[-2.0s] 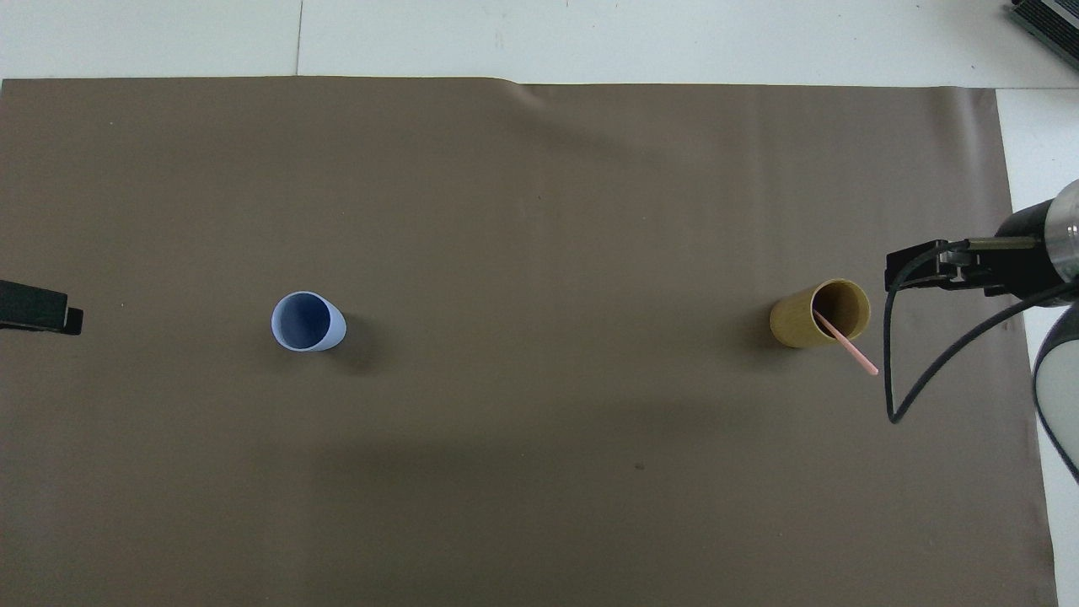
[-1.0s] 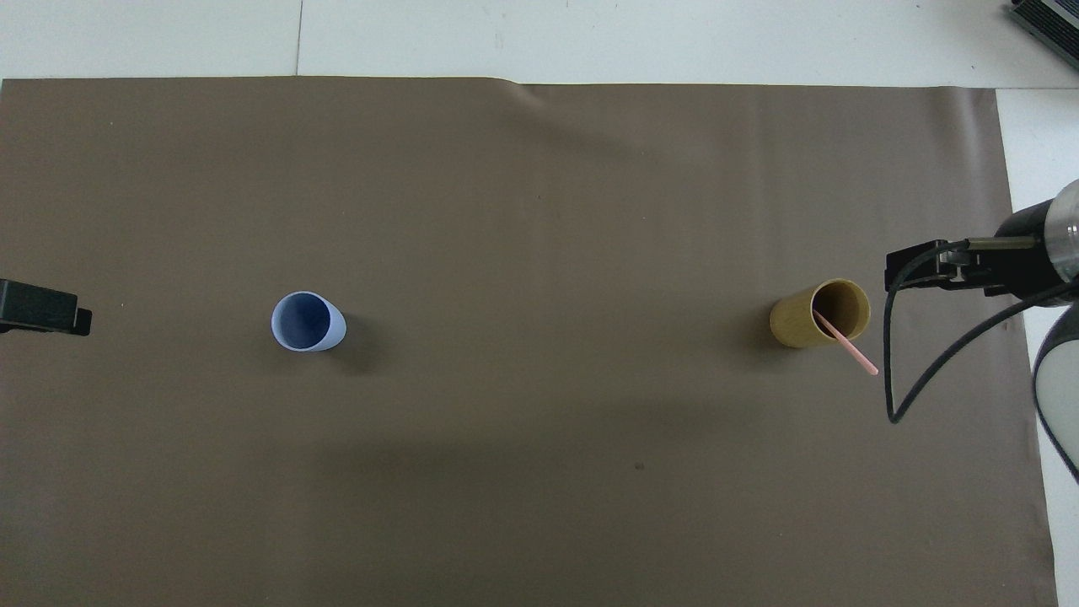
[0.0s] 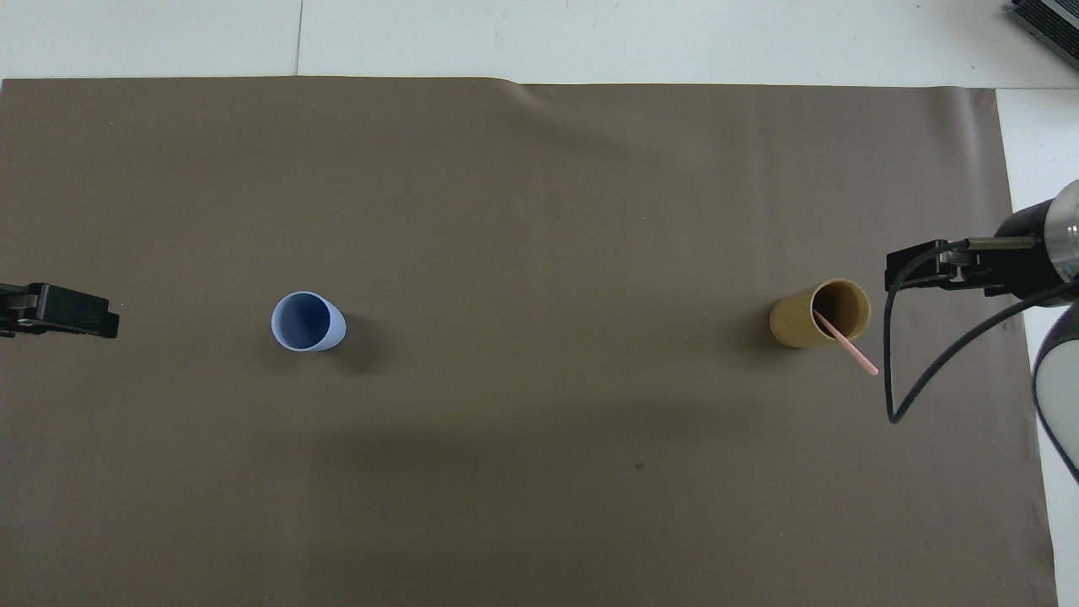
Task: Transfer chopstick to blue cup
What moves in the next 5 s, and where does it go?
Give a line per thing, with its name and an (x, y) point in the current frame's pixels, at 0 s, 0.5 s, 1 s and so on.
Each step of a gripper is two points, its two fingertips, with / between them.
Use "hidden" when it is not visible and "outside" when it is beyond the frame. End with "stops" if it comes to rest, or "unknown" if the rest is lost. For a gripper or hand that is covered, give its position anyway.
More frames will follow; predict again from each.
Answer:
blue cup: (308, 322) (308, 322) (308, 322) (308, 322) (308, 322) (310, 303) (360, 291) (457, 300) (520, 306) (536, 309) (538, 310)
robot's left gripper: (135, 328)/(45, 329) (190, 320)/(111, 320) (279, 299)/(211, 303) (300, 306)/(236, 311) (288, 313)/(260, 315) (280, 300)/(277, 300) (321, 280)/(317, 280) (439, 305)/(436, 305) (498, 303)/(494, 303) (509, 309)/(506, 309) (513, 306)/(504, 306)

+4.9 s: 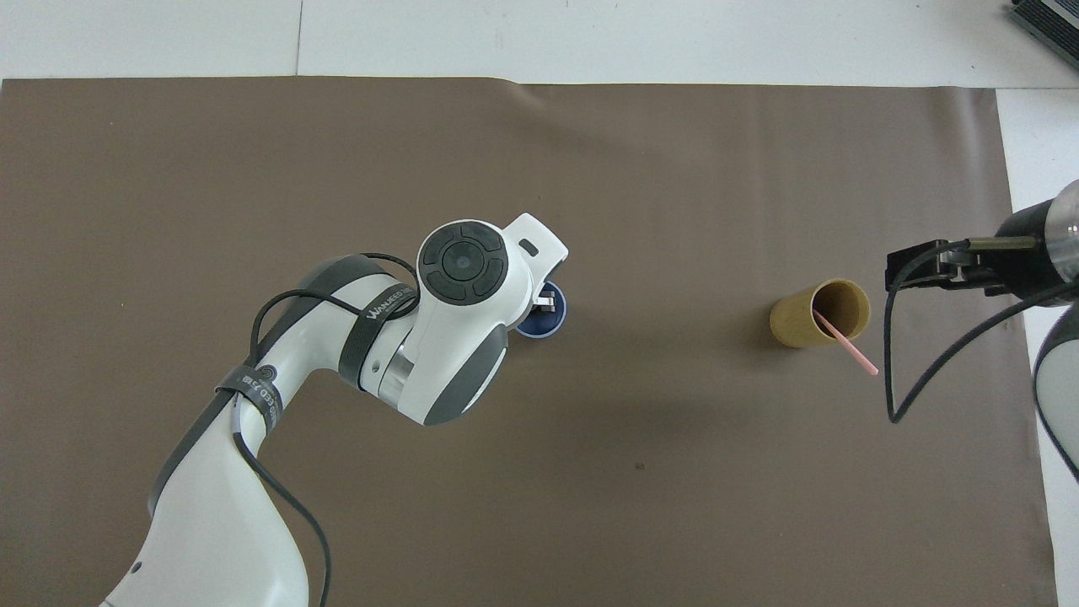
pink chopstick: (841, 339) (841, 339) (841, 339) (841, 339) (837, 336) (854, 310) (769, 295) hidden hidden (525, 319) (546, 331)
robot's left gripper: (510, 308)/(506, 308) (530, 298)/(479, 302) (467, 256)/(395, 270) (322, 272)/(242, 278) (175, 272)/(92, 271) (115, 281)/(21, 277) (74, 298)/outside stops
robot's right gripper: (986, 285)/(892, 280) (948, 284)/(862, 279) (902, 330)/(828, 327) (875, 361)/(835, 365) (869, 356)/(862, 357) (886, 329)/(878, 330) (756, 332)/(748, 330) (572, 313)/(566, 306) (500, 329)/(495, 322) (524, 336)/(519, 330) (548, 345)/(534, 328)

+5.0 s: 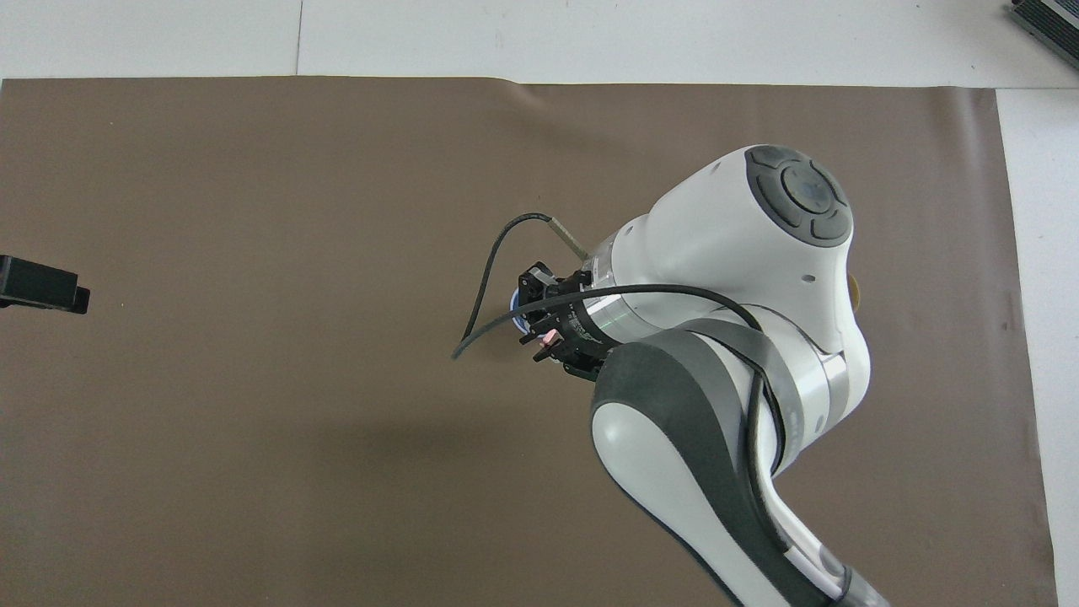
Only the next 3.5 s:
robot's right gripper: (547, 344)/(535, 329) (580, 355)/(530, 295) (671, 323)/(602, 288) (800, 307)/(719, 298) (885, 297)/(796, 293) (922, 287)/(829, 285) (975, 299)/(883, 293) (973, 307)/(881, 301)

